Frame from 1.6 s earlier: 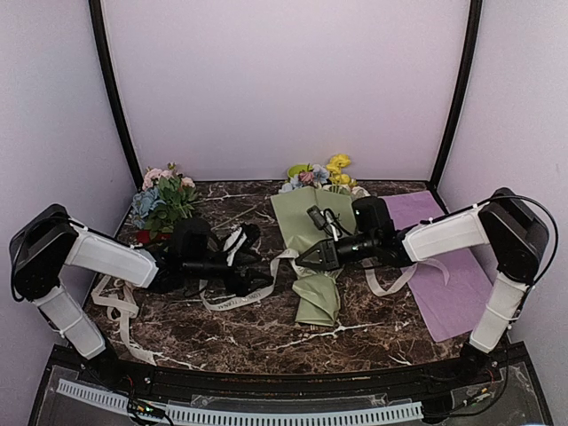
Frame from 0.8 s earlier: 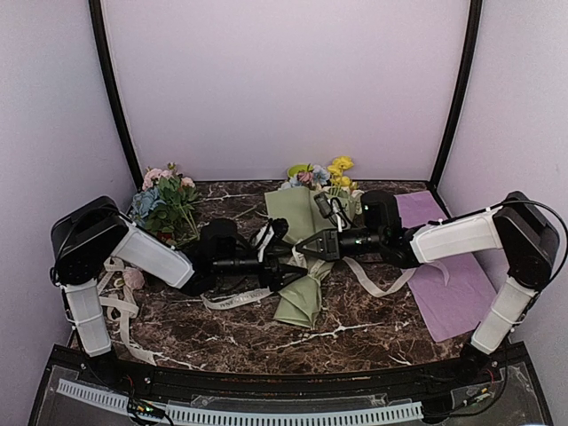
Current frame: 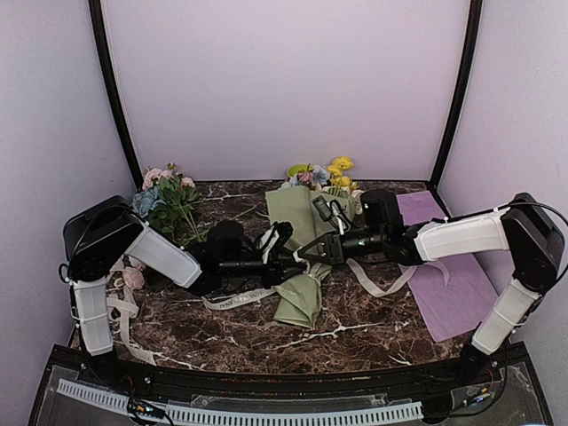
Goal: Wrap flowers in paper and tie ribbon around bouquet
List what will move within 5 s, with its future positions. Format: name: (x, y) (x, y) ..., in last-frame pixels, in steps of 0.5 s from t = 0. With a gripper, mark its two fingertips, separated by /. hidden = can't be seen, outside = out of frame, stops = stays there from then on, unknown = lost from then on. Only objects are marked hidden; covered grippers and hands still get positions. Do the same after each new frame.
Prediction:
cream printed ribbon: (321, 276) (322, 276) (323, 275) (323, 273) (323, 273) (321, 274) (297, 266) (279, 265) (279, 274) (275, 279) (273, 280)
robot's left gripper: (302, 259)/(306, 268) (309, 263)/(310, 267) (313, 269)/(313, 270) (312, 263)/(312, 263) (314, 271)/(314, 271) (313, 277)/(313, 277) (314, 287)/(314, 288) (310, 295)/(310, 295) (312, 291)/(312, 292) (308, 282)/(308, 282) (307, 281)/(308, 281)
robot's right gripper: (298, 255)/(299, 255) (302, 256)/(302, 256) (304, 252)/(304, 252) (331, 238)/(342, 238) (411, 258)/(434, 261) (419, 258)/(419, 258) (320, 197)/(320, 197) (223, 235)/(226, 234) (239, 203)/(265, 194) (297, 258)/(310, 252) (297, 268)/(305, 265)

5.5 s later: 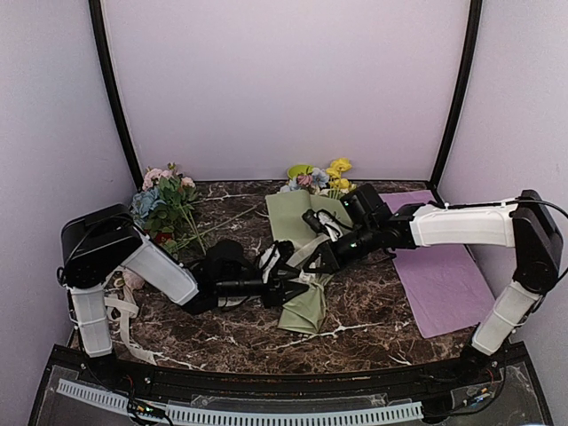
cream printed ribbon: (270, 280) (268, 281) (268, 281) (267, 276) (274, 277) (290, 288) (302, 298) stops
robot's left gripper: (301, 273)/(307, 288) (230, 233)/(250, 240) (216, 275)/(225, 278) (214, 250)/(216, 251) (251, 246)/(251, 247) (367, 300)/(367, 301) (396, 313)/(390, 332) (321, 246)/(323, 272) (281, 252)/(293, 270) (297, 248)/(304, 262) (300, 257)/(300, 257)
robot's right gripper: (304, 269)/(305, 269) (307, 266)/(307, 266) (306, 267)/(306, 267) (305, 262)/(305, 262) (302, 248)/(302, 248) (296, 241)/(296, 241) (299, 246)/(299, 246) (298, 246)/(298, 246) (295, 241)/(295, 241) (290, 244)/(290, 244) (295, 240)/(303, 240)

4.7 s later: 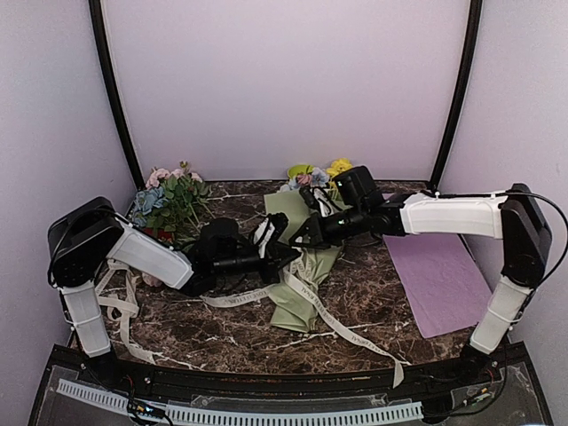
robot's left gripper: (301, 253)/(301, 254) (298, 257)/(298, 257) (295, 256)/(296, 256) (286, 256)/(286, 256) (285, 264)/(286, 264) stops
robot's right gripper: (289, 244)/(291, 244) (304, 238)/(308, 238) (300, 262)/(301, 262) (315, 272)/(315, 272) (322, 276)/(332, 274) (308, 245)/(309, 244) (300, 253)/(300, 253) (289, 264)/(289, 264) (286, 269)/(286, 269) (295, 275)/(295, 274) (291, 286)/(291, 285)

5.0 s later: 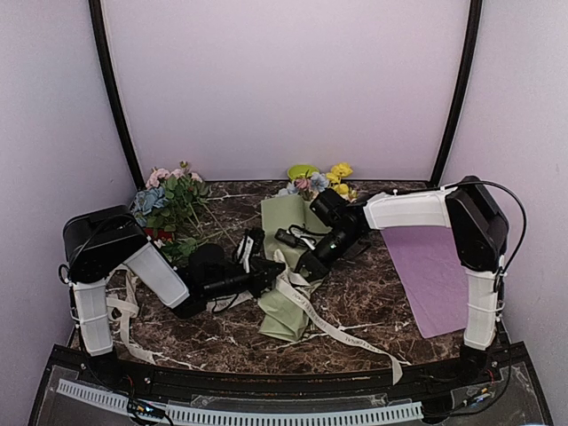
cream printed ribbon: (301, 304) (300, 304) (299, 304) (298, 304) (298, 304) (299, 303) (298, 300) (293, 295) (289, 291) stops
robot's left gripper: (283, 265)/(283, 265) (283, 265)/(283, 265) (283, 265)/(283, 265) (283, 266)/(283, 266) (283, 266)/(283, 267) (283, 267)/(283, 267) (279, 269)/(279, 270) (272, 265)/(273, 266) (259, 267)/(259, 267) (255, 272)/(256, 272) (256, 274)/(256, 273)
robot's right gripper: (291, 285)/(292, 285) (289, 290)/(289, 290) (289, 281)/(289, 281) (284, 288)/(285, 288) (282, 288)/(283, 288) (283, 291)/(283, 291) (299, 267)/(299, 267) (319, 268)/(319, 268) (347, 299)/(347, 299) (354, 298)/(354, 298) (356, 299)/(356, 299)

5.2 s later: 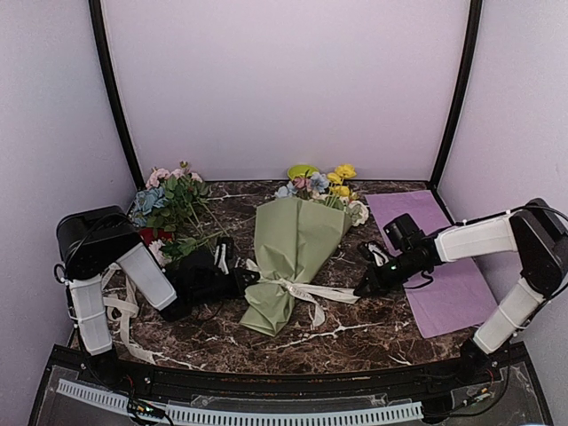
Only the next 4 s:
bouquet wrapped in green paper: (298, 235) (303, 235) (306, 235) (311, 237) stops
cream printed ribbon: (288, 289) (288, 288) (289, 287) (305, 288) (318, 288) stops
robot's left gripper: (257, 275)/(258, 275) (251, 276)/(263, 273) (236, 245)/(252, 247) (257, 258)/(270, 262) (272, 262)/(284, 269) (236, 231)/(253, 238) (156, 218)/(181, 218) (122, 224)/(150, 222) (126, 230)/(153, 229)
robot's right gripper: (356, 293)/(356, 293) (366, 286)/(371, 286) (360, 253)/(373, 254) (337, 239)/(348, 240) (347, 221)/(359, 224) (399, 205)/(416, 209) (450, 212)/(475, 228) stops

